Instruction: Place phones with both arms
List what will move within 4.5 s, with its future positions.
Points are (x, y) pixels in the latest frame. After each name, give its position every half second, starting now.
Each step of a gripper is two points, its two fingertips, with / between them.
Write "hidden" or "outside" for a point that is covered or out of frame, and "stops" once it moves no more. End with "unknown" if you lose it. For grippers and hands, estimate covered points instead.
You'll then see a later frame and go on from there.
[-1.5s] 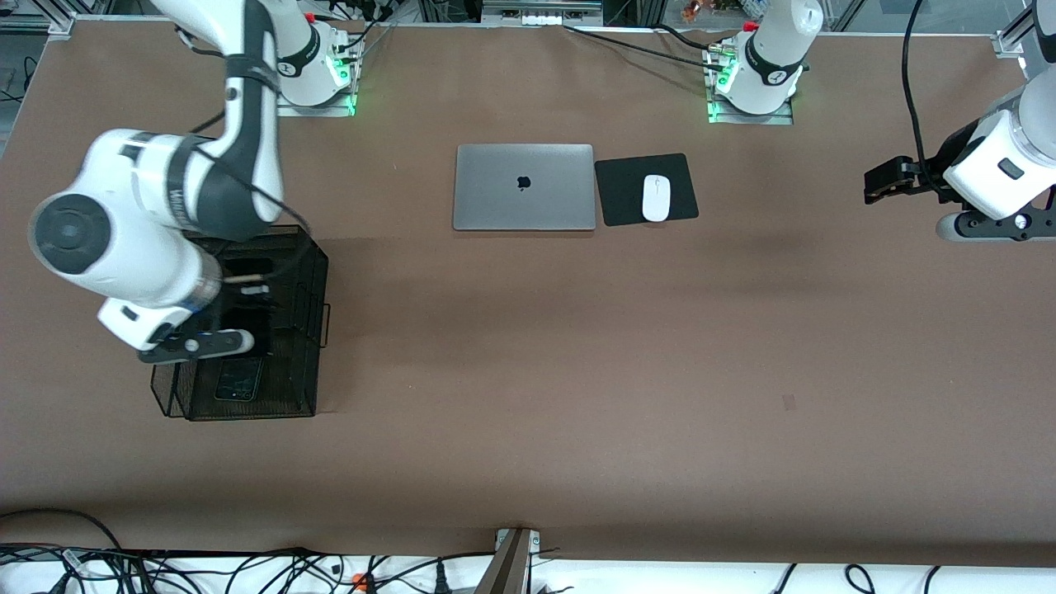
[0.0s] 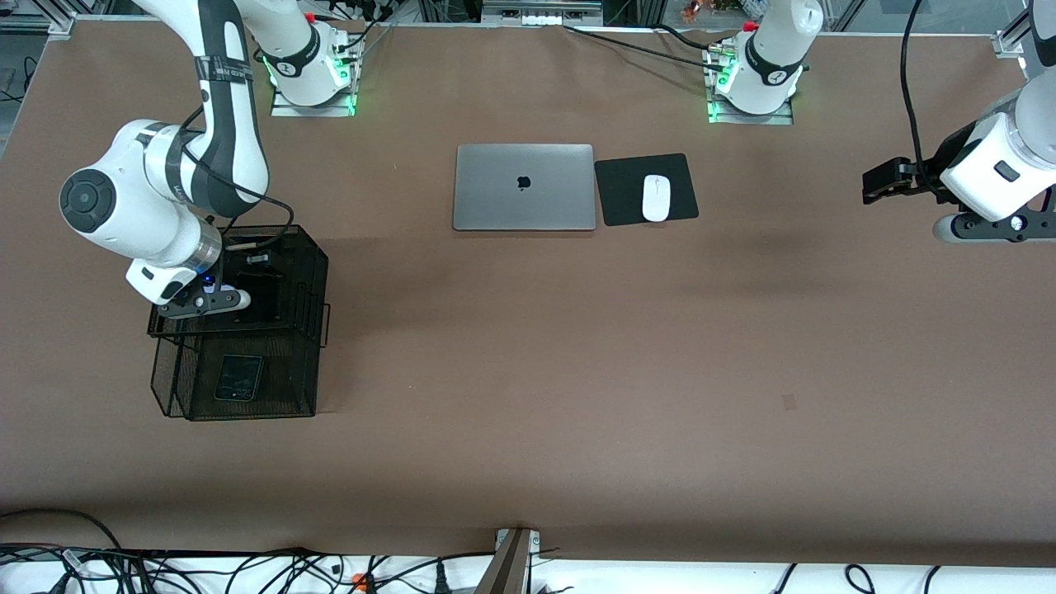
robot's right gripper: (243, 284)/(281, 278) (243, 284)/(281, 278) (238, 283)/(284, 277) (218, 299)/(268, 291) (147, 286)/(203, 281) (130, 288)/(182, 282) (116, 292)/(177, 290) (111, 317)/(173, 316) (127, 295)/(185, 298) (130, 294)/(188, 298)

